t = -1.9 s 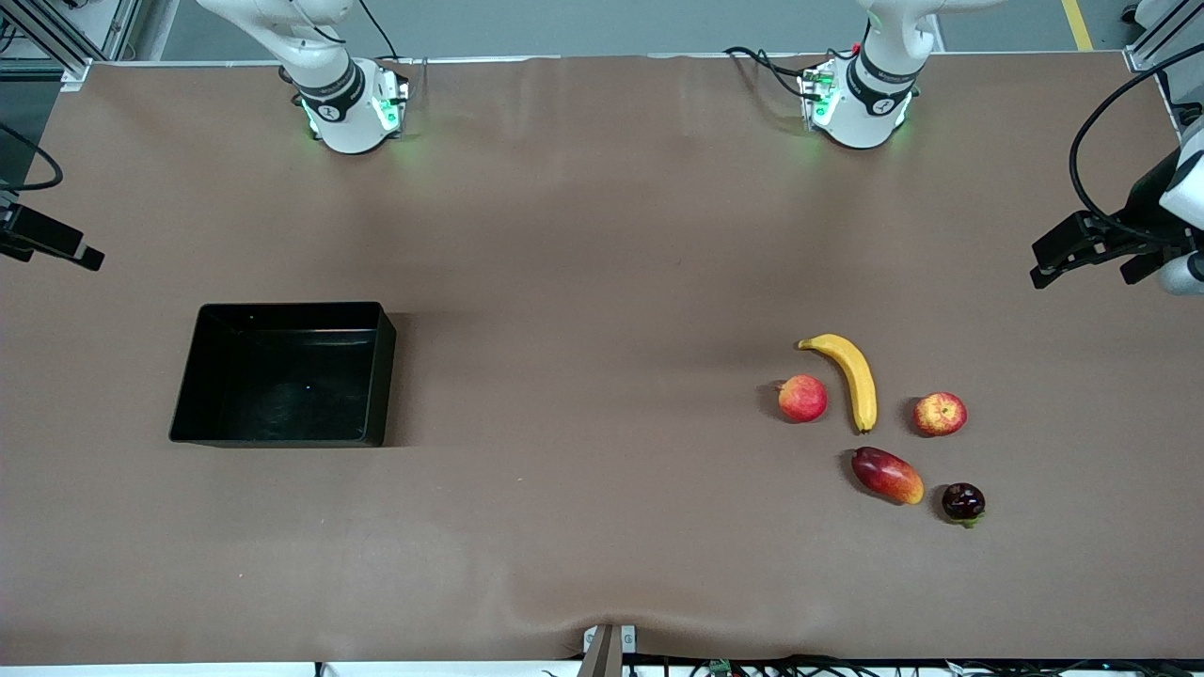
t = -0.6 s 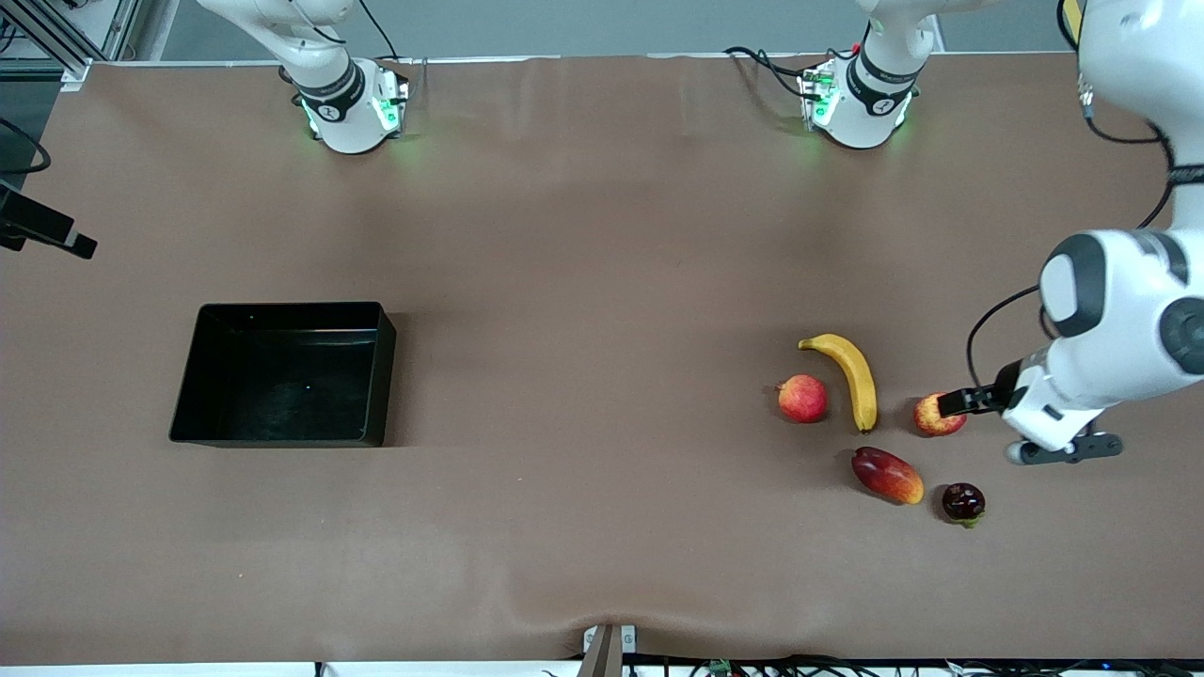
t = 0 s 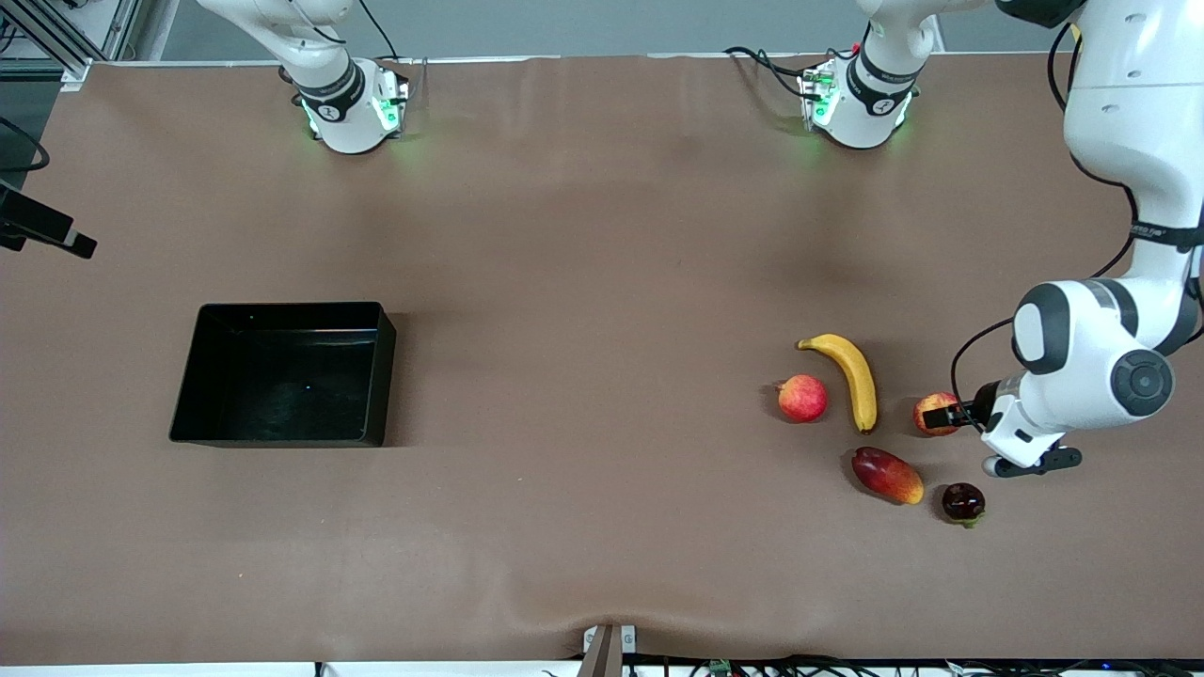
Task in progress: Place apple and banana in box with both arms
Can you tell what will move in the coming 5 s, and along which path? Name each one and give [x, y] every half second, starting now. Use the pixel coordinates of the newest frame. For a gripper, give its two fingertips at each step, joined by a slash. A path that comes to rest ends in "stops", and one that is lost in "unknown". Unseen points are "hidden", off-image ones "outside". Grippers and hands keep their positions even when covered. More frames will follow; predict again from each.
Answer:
black box: [284, 374] [284, 374] [284, 374] [284, 374] [284, 374] [284, 374] [293, 378] [366, 392] [528, 370] [640, 330] [662, 325]
red-yellow apple: [939, 414] [939, 414] [950, 421] [963, 409] [960, 401] [955, 391] [928, 383] [917, 378] [913, 368] [876, 346] [838, 331]
robot's left gripper: [929, 421]/[978, 412] [919, 417]/[960, 410] [931, 423]/[969, 416] [942, 409]/[985, 404] [939, 401]/[983, 397] [936, 392]/[981, 388] [900, 380]/[946, 377] [893, 379]/[939, 377] [895, 366]/[941, 363] [851, 347]/[897, 339] [828, 335]/[872, 324]
robot's right gripper: [26, 244]/[91, 250] [64, 266]/[125, 274] [102, 328]/[162, 335] [143, 365]/[198, 372] [148, 378]/[200, 380] [182, 375]/[218, 376] [201, 381]/[203, 381] [279, 404]/[281, 403] [442, 374]/[444, 374] [554, 324]/[556, 324] [567, 311]/[596, 309]

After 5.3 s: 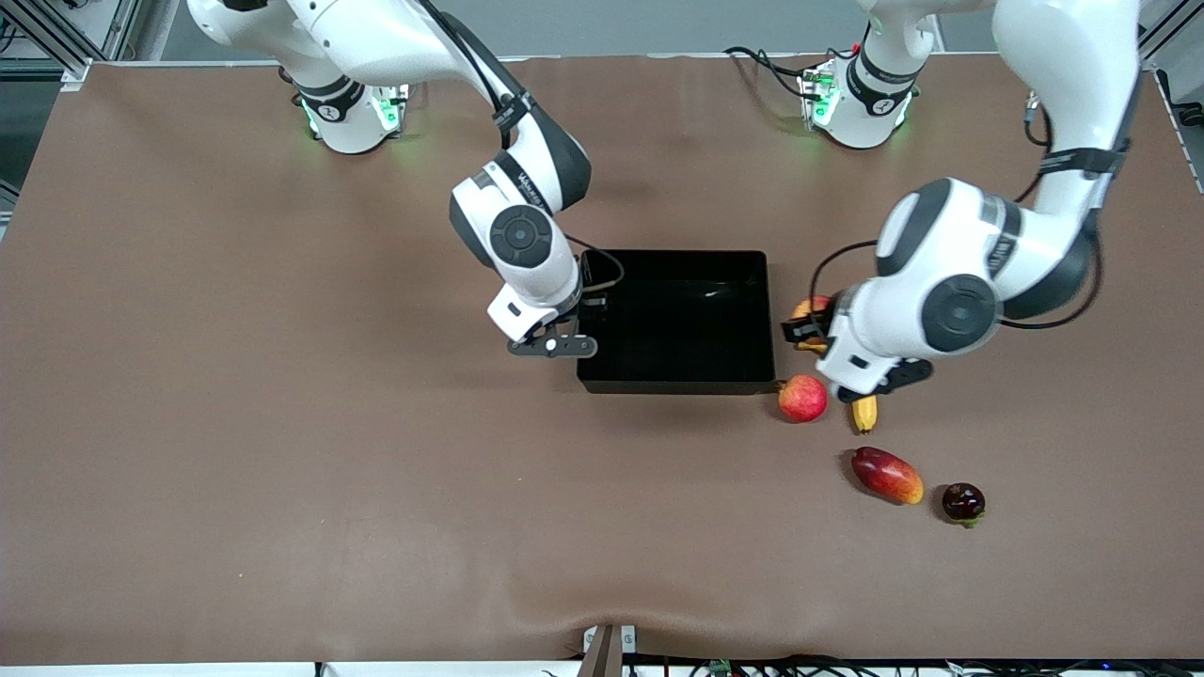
red-yellow apple: [816, 323] [753, 315] hidden hidden [719, 308] [719, 308] [719, 308] [719, 308] [719, 308] [719, 308] hidden
yellow banana: [847, 376] [847, 376] [847, 376] [847, 376] [847, 376] [847, 376] [847, 376] [848, 376] [848, 354] [782, 319] [678, 304]
robot's left gripper: [795, 326]/[837, 312] [712, 315]/[749, 296] [693, 319]/[726, 299] [697, 324]/[730, 304] [735, 357]/[781, 327] [871, 377]/[923, 349] [851, 388]/[893, 364] [843, 376]/[860, 366] [866, 354]/[884, 345] [784, 319]/[804, 308] [673, 300]/[693, 292]
robot's right gripper: [547, 319]/[596, 319] [462, 360]/[514, 368] [321, 401]/[370, 416] [232, 421]/[279, 434] [242, 410]/[293, 409] [203, 368]/[259, 353] [157, 326]/[220, 303] [78, 262]/[151, 249] [46, 215]/[123, 207] [69, 208]/[142, 202] [56, 211]/[132, 212]

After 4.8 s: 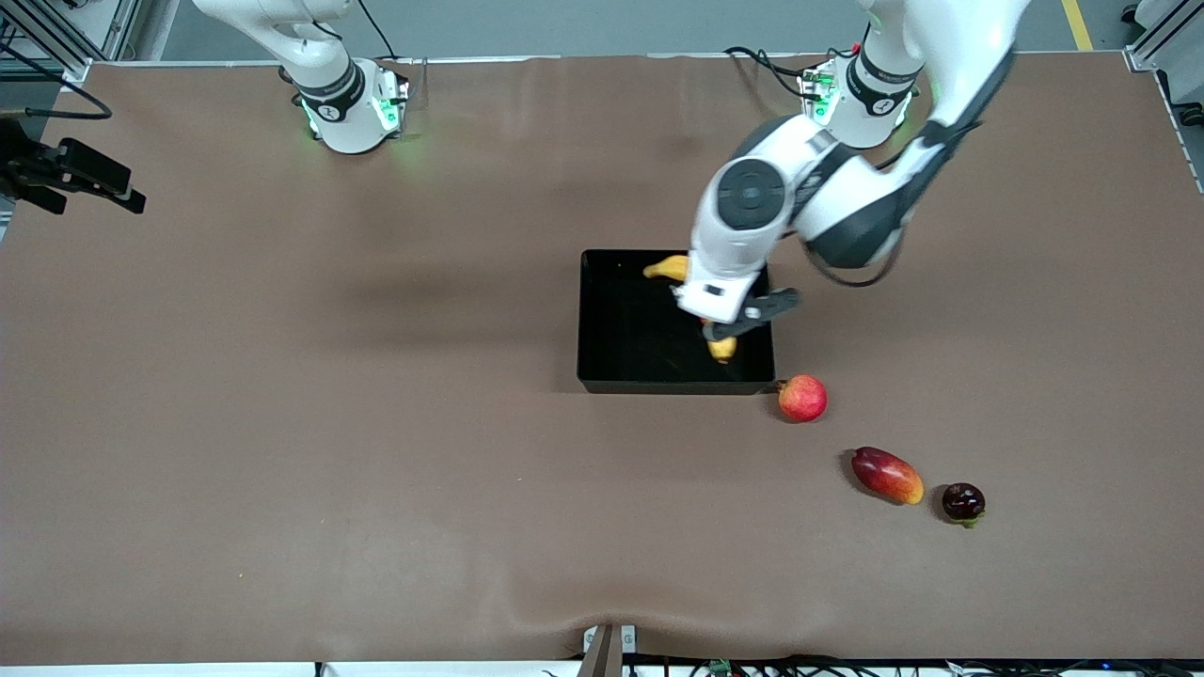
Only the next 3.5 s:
yellow banana: [702, 301] [648, 308] [636, 320] stops
robot's left gripper: [699, 298]/[719, 289] [650, 307]/[669, 301] [635, 320]/[654, 316] [635, 355]/[677, 345] [793, 366]/[859, 346] [906, 330]/[985, 308] [966, 279]/[1053, 262] [1039, 242]/[1124, 230]

